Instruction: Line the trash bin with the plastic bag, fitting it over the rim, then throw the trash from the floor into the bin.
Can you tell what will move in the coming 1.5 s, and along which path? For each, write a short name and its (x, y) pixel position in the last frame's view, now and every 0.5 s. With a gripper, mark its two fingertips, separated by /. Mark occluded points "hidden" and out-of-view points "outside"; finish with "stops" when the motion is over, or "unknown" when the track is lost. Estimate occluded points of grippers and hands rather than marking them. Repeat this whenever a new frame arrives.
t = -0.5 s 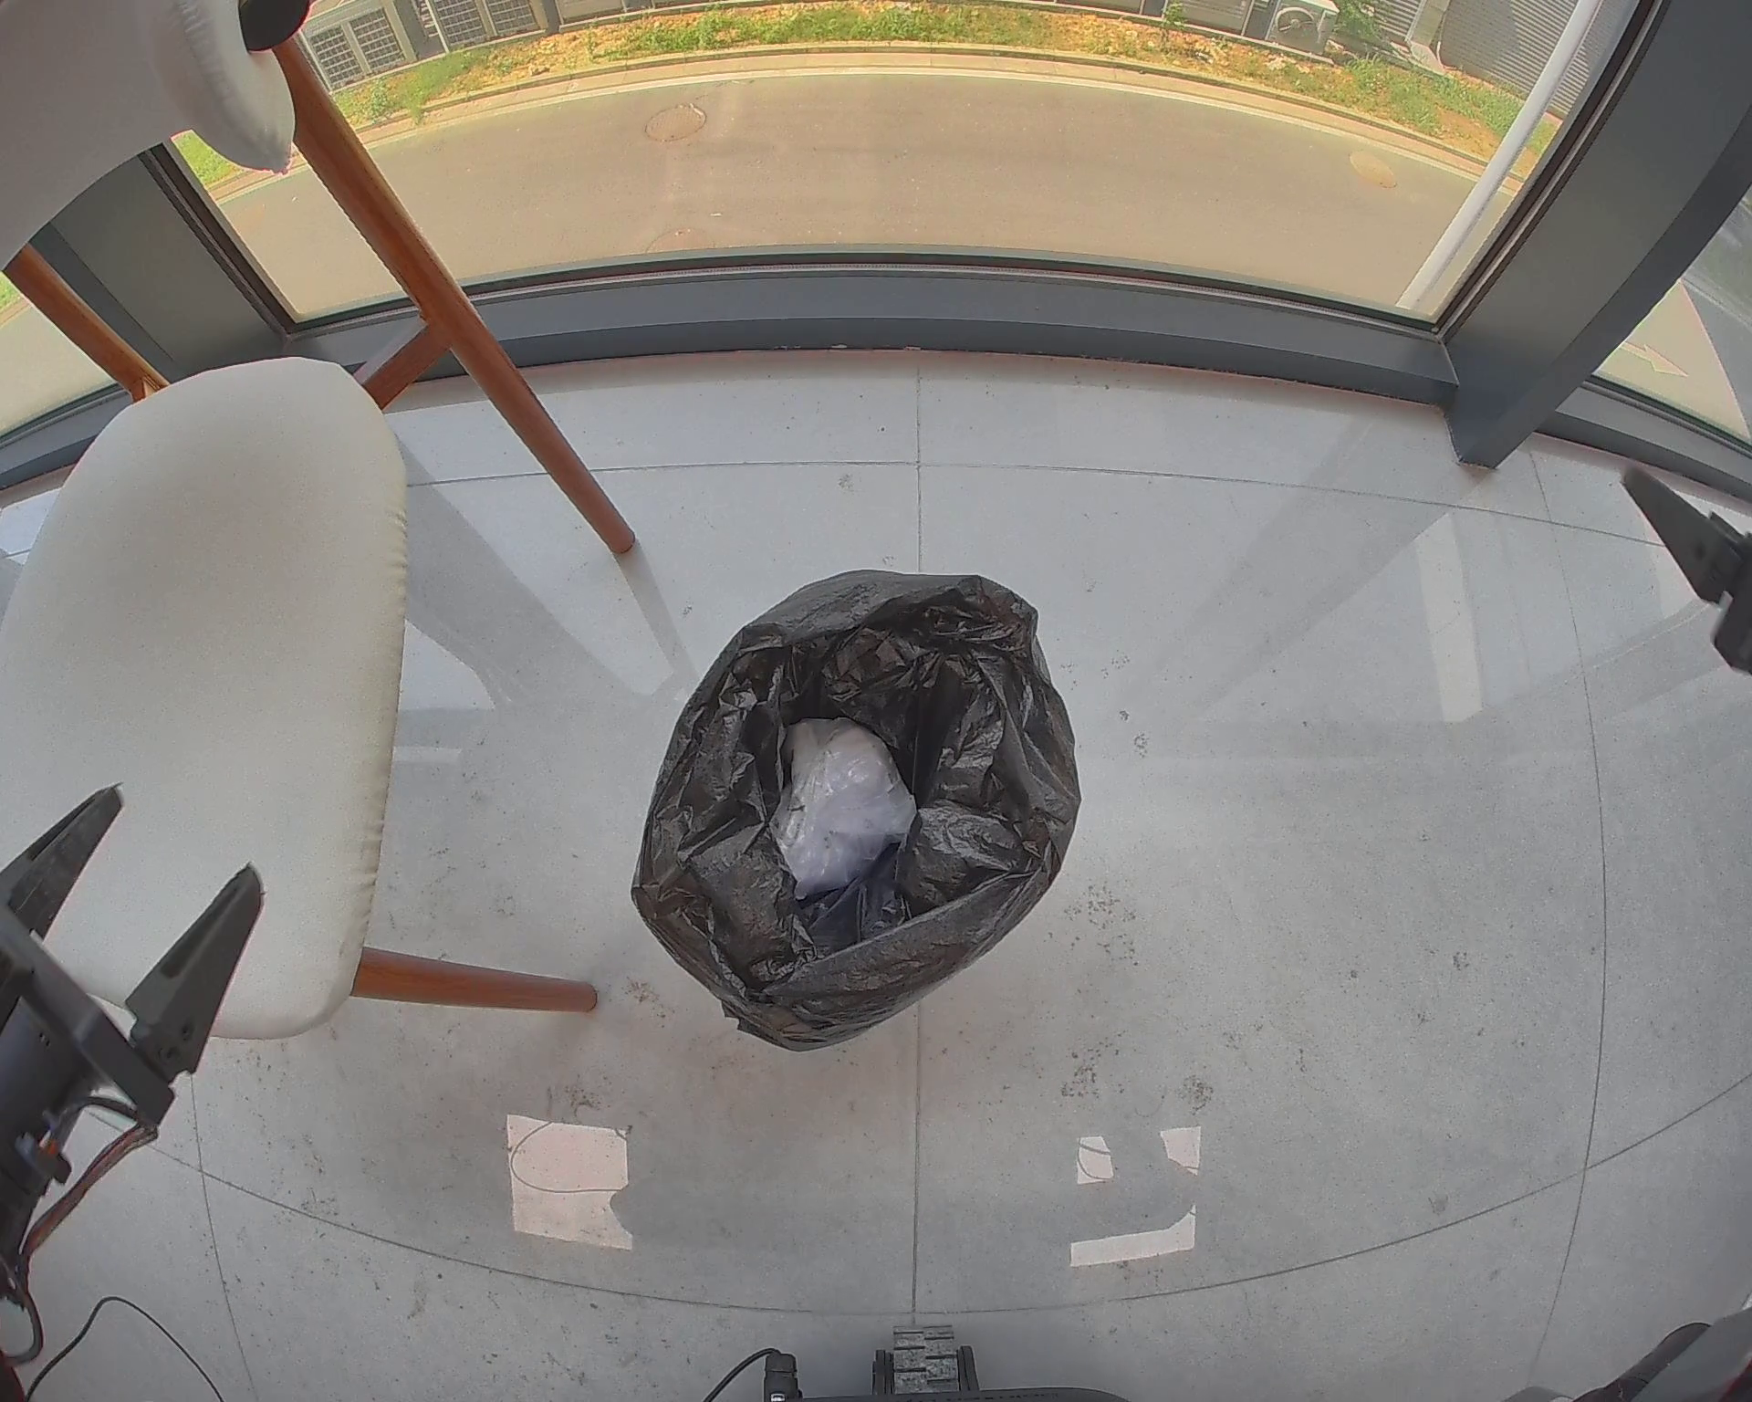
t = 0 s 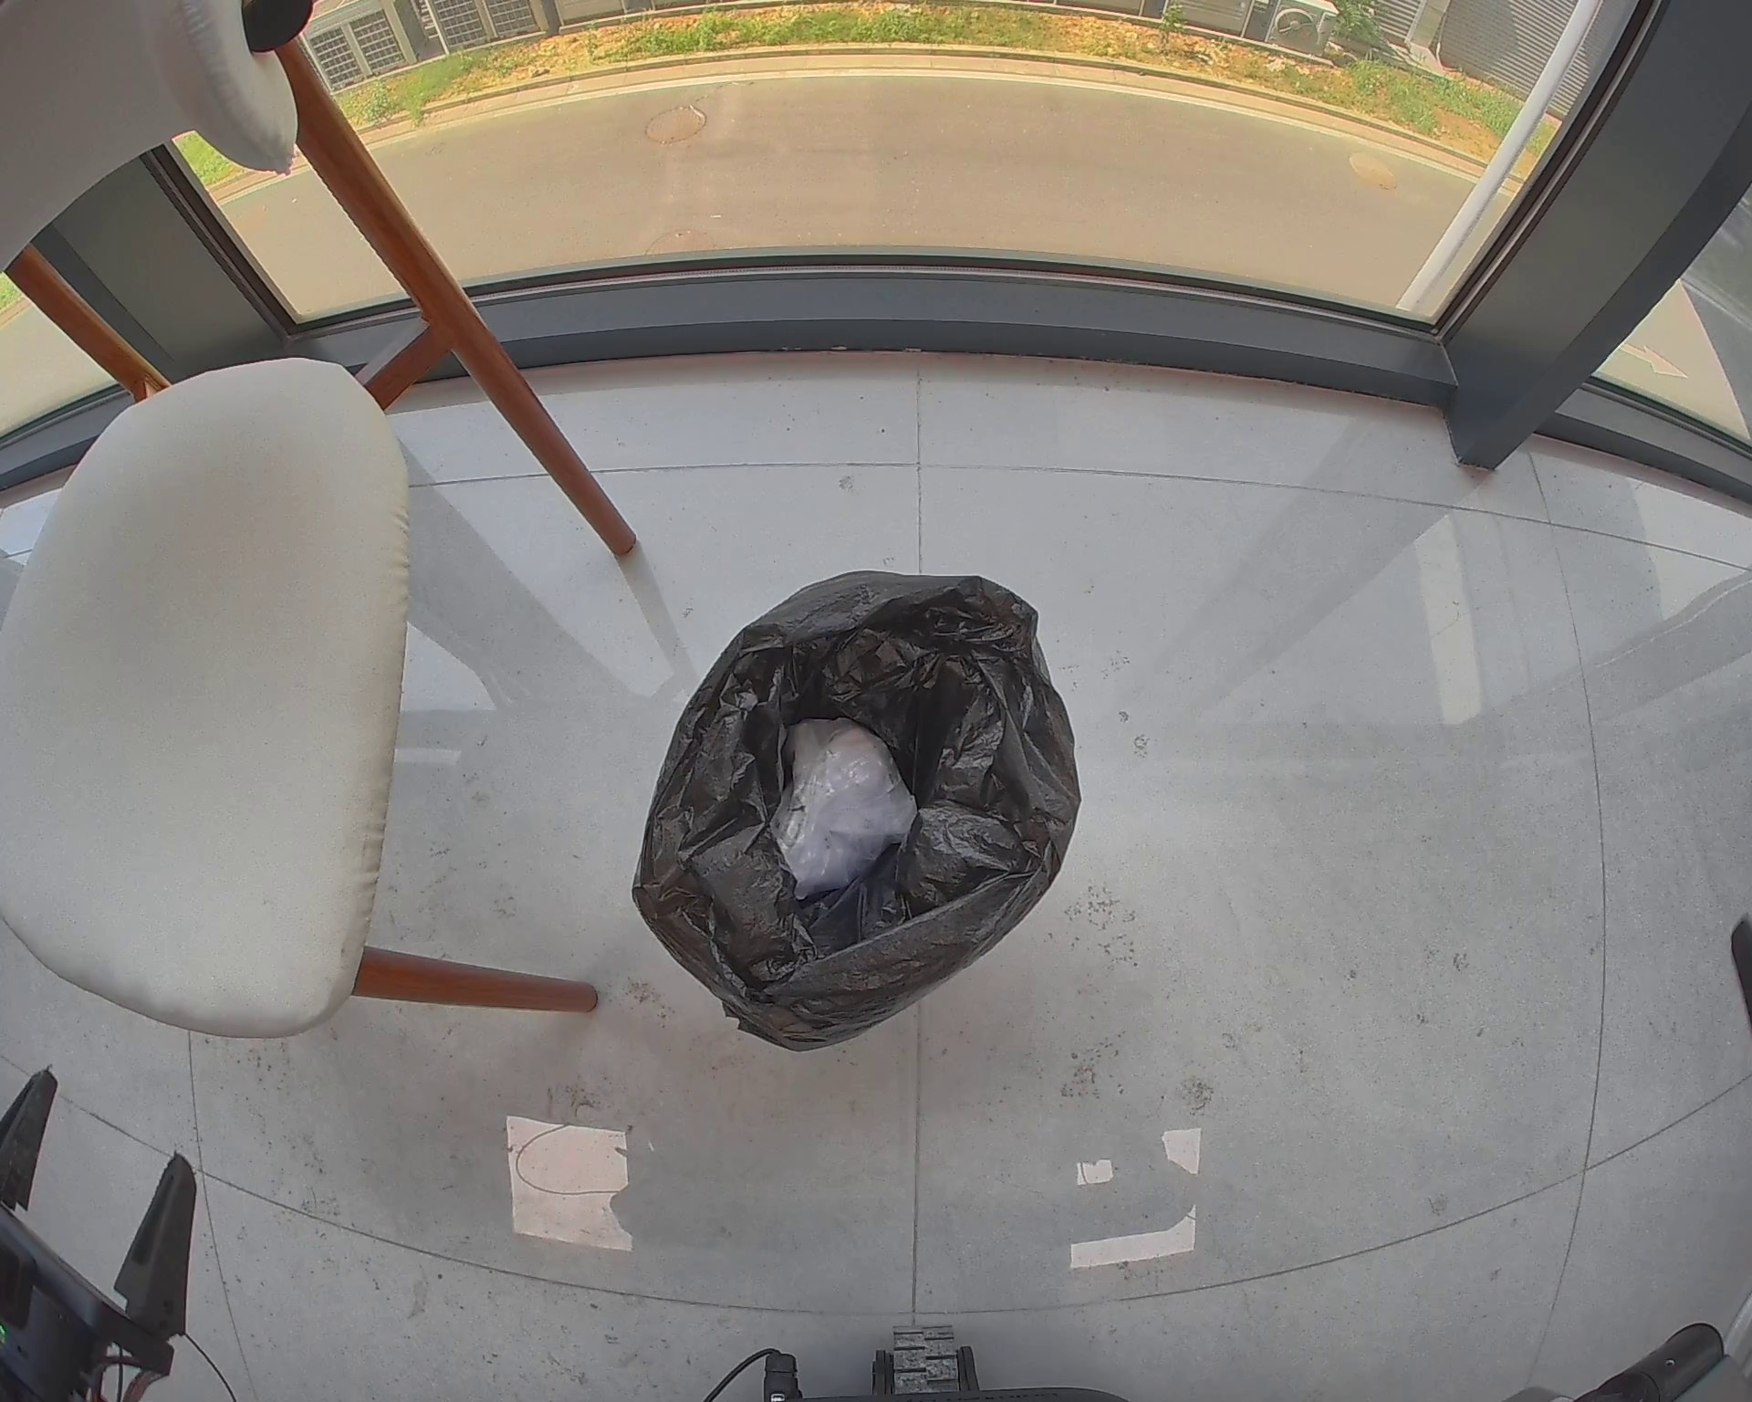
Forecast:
robot's left gripper: (58, 1081)/(185, 1160) (100, 1179)/(230, 1257) (90, 1183)/(216, 1248) (88, 1181)/(214, 1246)
robot's right gripper: (1740, 931)/outside (1665, 1134)/outside (1631, 1180)/(1729, 1112) (1645, 1175)/(1740, 1108)

